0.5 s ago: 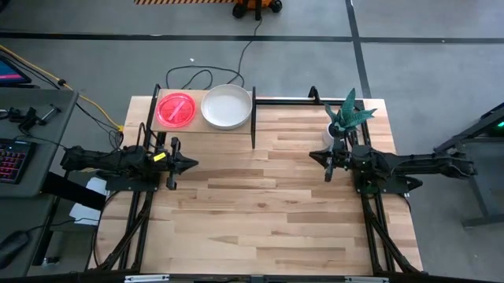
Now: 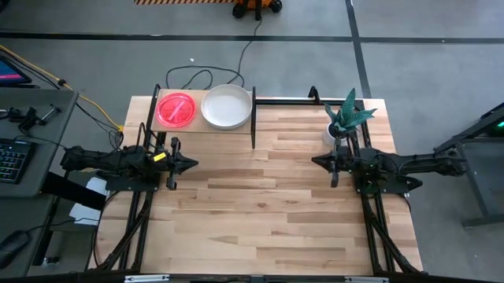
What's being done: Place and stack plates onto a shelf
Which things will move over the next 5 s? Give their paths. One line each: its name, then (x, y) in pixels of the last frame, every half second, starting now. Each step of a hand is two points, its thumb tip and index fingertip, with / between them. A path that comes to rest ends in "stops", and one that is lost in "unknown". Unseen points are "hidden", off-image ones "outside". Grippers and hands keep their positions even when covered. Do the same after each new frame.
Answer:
human hand: outside outside outside outside outside outside outside outside (0, 259)/(6, 255) (0, 251)/(9, 245) (0, 241)/(13, 233)

